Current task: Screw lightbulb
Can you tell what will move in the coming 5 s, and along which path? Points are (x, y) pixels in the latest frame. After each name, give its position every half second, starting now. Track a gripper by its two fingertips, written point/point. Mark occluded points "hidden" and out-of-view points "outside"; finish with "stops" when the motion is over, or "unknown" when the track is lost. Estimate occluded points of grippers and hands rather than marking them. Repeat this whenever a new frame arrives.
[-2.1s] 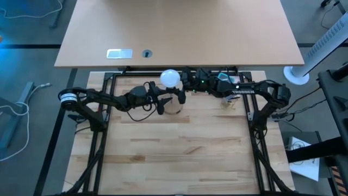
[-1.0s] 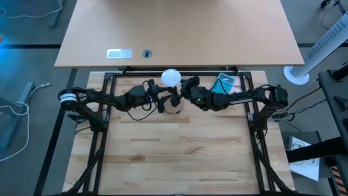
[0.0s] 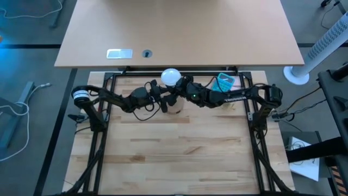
white lightbulb: (171, 78) (169, 86) (174, 95) (173, 87) (172, 81) (171, 77) (171, 73) (172, 73) (174, 73) (175, 71) (177, 71)
lamp with round wooden base: (173, 102) (173, 108) (177, 117) (177, 112) (176, 106) (175, 101) (174, 97) (175, 97) (176, 97) stops
robot's left gripper: (174, 90)/(175, 94) (173, 95)/(174, 100) (178, 107)/(178, 112) (177, 100)/(178, 103) (173, 89)/(174, 91) (172, 85)/(173, 87) (172, 85)/(174, 87) (175, 88)/(176, 90) (175, 87)/(178, 92) (175, 81)/(179, 88) (177, 81)/(179, 86)
robot's right gripper: (166, 84)/(169, 81) (165, 92)/(166, 87) (172, 108)/(169, 103) (170, 101)/(167, 91) (168, 89)/(170, 77) (168, 86)/(170, 75) (166, 87)/(169, 77) (169, 90)/(172, 80) (171, 90)/(175, 79) (172, 84)/(177, 74) (173, 82)/(178, 72)

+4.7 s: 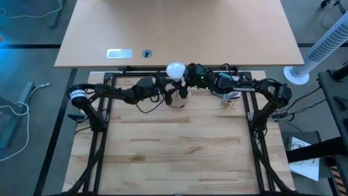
robot's left gripper: (177, 81)/(180, 87) (177, 81)/(179, 86) (180, 82)/(182, 87) (180, 80)/(184, 89) (181, 79)/(183, 85) (182, 79)/(184, 84) (180, 75)/(182, 79) (179, 75)/(182, 79) (180, 77)/(182, 81) (181, 79)/(183, 84) (181, 83)/(183, 87)
robot's right gripper: (171, 83)/(176, 72) (173, 82)/(178, 72) (173, 82)/(179, 73) (174, 81)/(180, 72) (175, 80)/(181, 71) (175, 80)/(181, 71) (175, 74)/(183, 66) (176, 75)/(185, 67) (174, 78)/(184, 69) (174, 76)/(181, 69) (174, 79)/(177, 75)

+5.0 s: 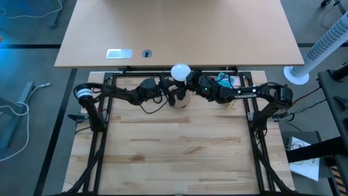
white lightbulb: (181, 73) (176, 83) (178, 88) (180, 87) (179, 87) (179, 85) (177, 77) (177, 73) stops
lamp with round wooden base: (180, 96) (181, 106) (179, 114) (179, 115) (179, 113) (179, 110) (179, 103) (178, 97) stops
robot's left gripper: (181, 83)/(183, 87) (181, 93)/(181, 98) (181, 103)/(180, 108) (183, 100)/(182, 105) (183, 100)/(182, 106) (182, 97)/(182, 102) (181, 87)/(182, 92) (178, 81)/(181, 85) stops
robot's right gripper: (174, 79)/(177, 75) (169, 92)/(170, 88) (175, 100)/(172, 95) (174, 97)/(172, 92) (175, 98)/(173, 93) (176, 97)/(173, 89) (174, 90)/(174, 79) (172, 83)/(177, 73) (172, 78)/(180, 71) stops

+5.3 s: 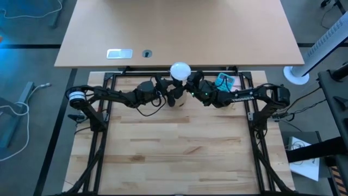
white lightbulb: (180, 72) (179, 81) (177, 90) (176, 97) (177, 95) (180, 85) (187, 80) (190, 89) (190, 100) (189, 106) (188, 107)
lamp with round wooden base: (176, 95) (176, 105) (177, 115) (176, 123) (174, 124) (172, 124) (173, 123) (173, 121) (172, 121) (171, 122) (171, 124)
robot's left gripper: (178, 81)/(181, 86) (180, 87)/(182, 92) (181, 103)/(179, 109) (181, 110)/(178, 115) (180, 115)/(177, 120) (178, 111)/(176, 116) (176, 106)/(175, 113) (172, 102)/(172, 112) (169, 97)/(170, 108) (169, 102)/(169, 113) (162, 104)/(163, 114)
robot's right gripper: (172, 76)/(179, 71) (171, 81)/(173, 77) (169, 99)/(169, 94) (171, 106)/(169, 101) (174, 106)/(171, 101) (177, 93)/(176, 88) (192, 85)/(193, 82) (193, 98)/(195, 95) (194, 110)/(196, 107) (193, 114)/(194, 110) (192, 114)/(194, 111)

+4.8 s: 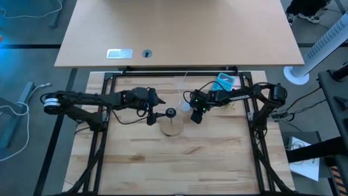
robot's left gripper: (165, 103)/(165, 114) (160, 106)/(161, 117) (147, 105)/(149, 116) (141, 100)/(145, 110) (143, 98)/(146, 108) (144, 97)/(147, 108) (140, 91)/(142, 103) (133, 93)/(135, 104) (147, 111)/(147, 122) (128, 105)/(126, 116) (139, 112)/(138, 123)
robot's right gripper: (192, 114)/(194, 111) (192, 114)/(194, 111) (192, 114)/(194, 111) (191, 114)/(192, 111) (186, 113)/(189, 108) (188, 113)/(192, 105) (194, 92)/(195, 83) (209, 93)/(211, 83) (195, 115)/(195, 107) (217, 112)/(218, 104) (215, 119)/(215, 111)

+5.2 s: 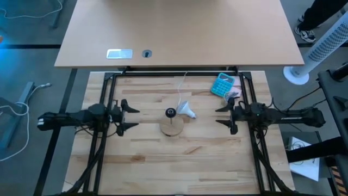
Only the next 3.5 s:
robot's left gripper: (140, 112)/(138, 124) (137, 105)/(138, 116) (138, 110)/(138, 121) (139, 109)/(138, 120) (140, 110)/(140, 121) (141, 112)/(142, 123) stops

